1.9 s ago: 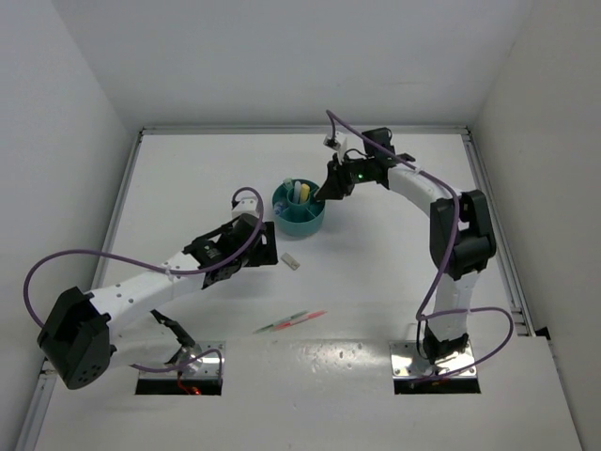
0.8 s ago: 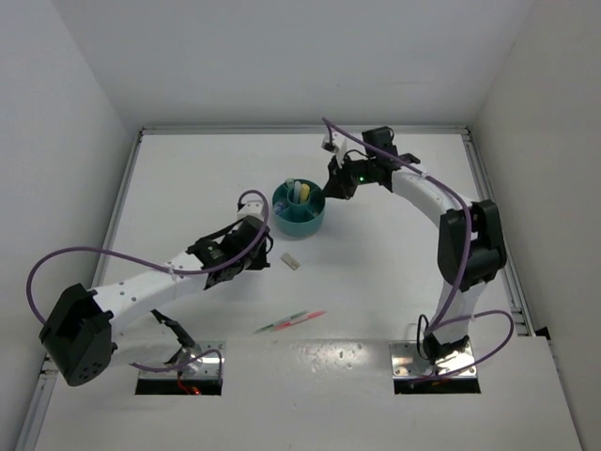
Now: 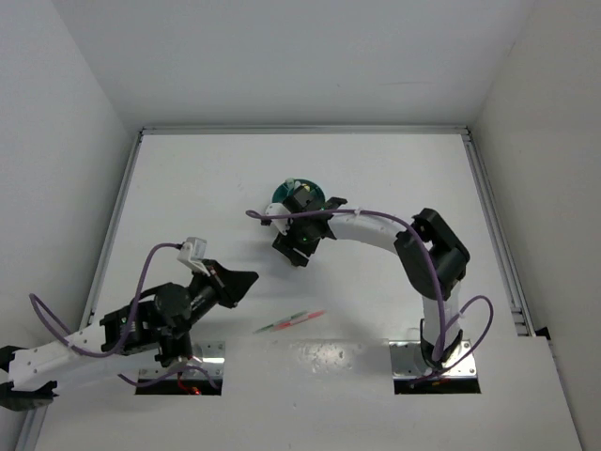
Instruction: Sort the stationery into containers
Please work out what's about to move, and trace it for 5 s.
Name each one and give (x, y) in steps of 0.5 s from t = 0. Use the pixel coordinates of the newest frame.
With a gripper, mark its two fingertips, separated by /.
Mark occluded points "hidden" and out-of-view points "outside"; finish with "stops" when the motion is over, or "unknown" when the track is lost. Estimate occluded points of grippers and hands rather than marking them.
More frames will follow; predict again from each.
robot's left gripper: (258, 274)/(258, 274) (249, 269)/(253, 270) (244, 268)/(263, 272) (254, 268)/(276, 274) (249, 267)/(270, 272) (250, 268)/(272, 273) (266, 275)/(267, 275) (284, 302)/(302, 313) (297, 302)/(301, 306) (297, 308)/(304, 315) (297, 307)/(304, 313)
robot's right gripper: (295, 263)/(303, 246) (287, 267)/(293, 255) (293, 245)/(294, 242) (326, 196)/(329, 194) (321, 187)/(325, 186) (314, 199)/(320, 197) (318, 197)/(320, 196) (328, 222)/(342, 190) (334, 223)/(335, 219) stops

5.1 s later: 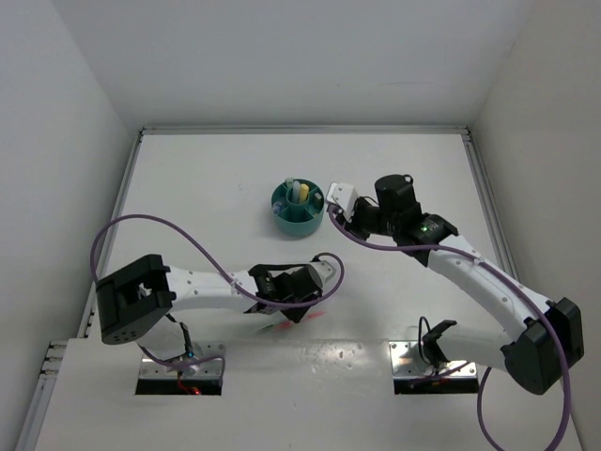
green pen: (281, 321) (282, 321) (284, 319) (270, 288) (274, 234) (286, 194) (291, 188) (291, 196) hidden hidden hidden
robot's left gripper: (297, 306)/(303, 312) (296, 307)/(302, 312) (300, 304)/(301, 305) (284, 256)/(284, 256) (268, 209)/(268, 209) (278, 162)/(278, 162) (285, 166)/(285, 166) (285, 180)/(285, 180) (278, 186)/(294, 186) (287, 159)/(287, 159) (294, 258)/(306, 266)
robot's right gripper: (335, 223)/(337, 218) (335, 223)/(337, 218) (335, 222)/(337, 217) (338, 224)/(339, 219) (340, 224)/(340, 223) (338, 225)/(339, 224) (338, 226)/(339, 225) (338, 226)/(338, 225) (338, 228)/(338, 226) (334, 240)/(348, 208) (347, 225)/(348, 222)

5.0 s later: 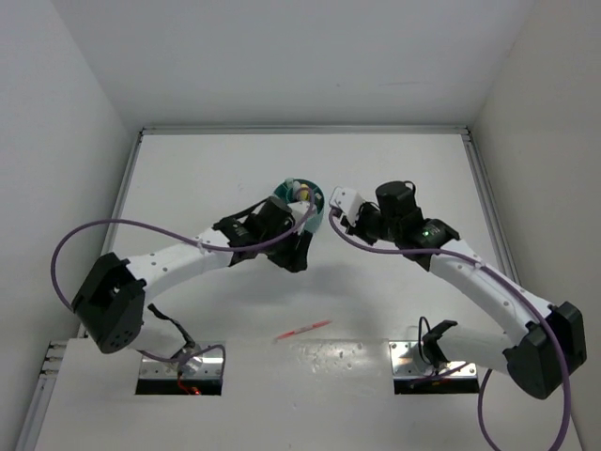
red pen: (303, 330) (303, 330) (303, 330) (305, 329) (301, 298) (292, 226) (281, 197) (288, 189) (289, 193) (288, 199) hidden
robot's left gripper: (294, 259)/(306, 266) (306, 304)/(315, 319) (312, 320)/(318, 333) (319, 319)/(322, 325) (309, 293)/(310, 294) (293, 205)/(294, 205) (272, 180)/(272, 180) (281, 171)/(282, 171) (283, 182)/(283, 182) (280, 188)/(288, 187) (277, 182)/(298, 183)
robot's right gripper: (347, 225)/(348, 222) (372, 203)/(373, 202) (381, 197)/(382, 196) (383, 196)/(383, 195) (380, 198)/(388, 191) (383, 197)/(384, 197) (379, 201)/(380, 201) (377, 203)/(378, 202) (377, 203)/(378, 202) (377, 205)/(378, 204) (368, 213)/(386, 196)

